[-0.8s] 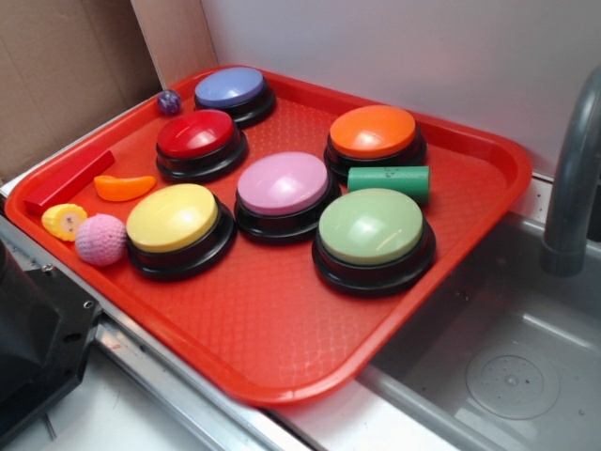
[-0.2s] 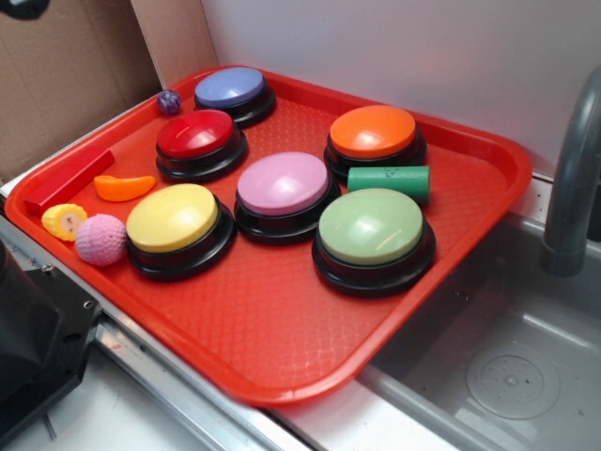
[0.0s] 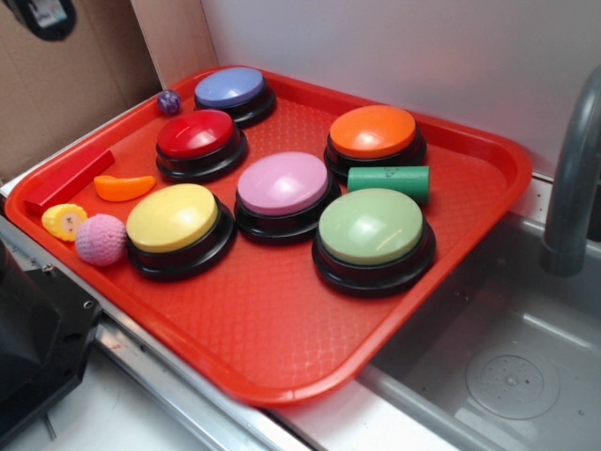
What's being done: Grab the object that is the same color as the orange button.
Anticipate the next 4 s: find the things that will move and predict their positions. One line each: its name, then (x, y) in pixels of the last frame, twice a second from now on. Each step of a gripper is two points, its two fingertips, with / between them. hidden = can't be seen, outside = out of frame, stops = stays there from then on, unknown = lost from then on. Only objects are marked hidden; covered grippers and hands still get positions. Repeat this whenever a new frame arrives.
orange toy fruit slice: (124, 188) (124, 188) (124, 188) (124, 188) (120, 185) (120, 180) (118, 168) (114, 145) (110, 122)
robot's right gripper: (38, 16)/(65, 36) (118, 66)/(128, 98) (152, 120)/(153, 161) (148, 152)/(149, 190) (148, 169)/(145, 205) (151, 172)/(150, 195) (153, 175)/(151, 196) (162, 170)/(159, 189) (147, 125)/(150, 142)

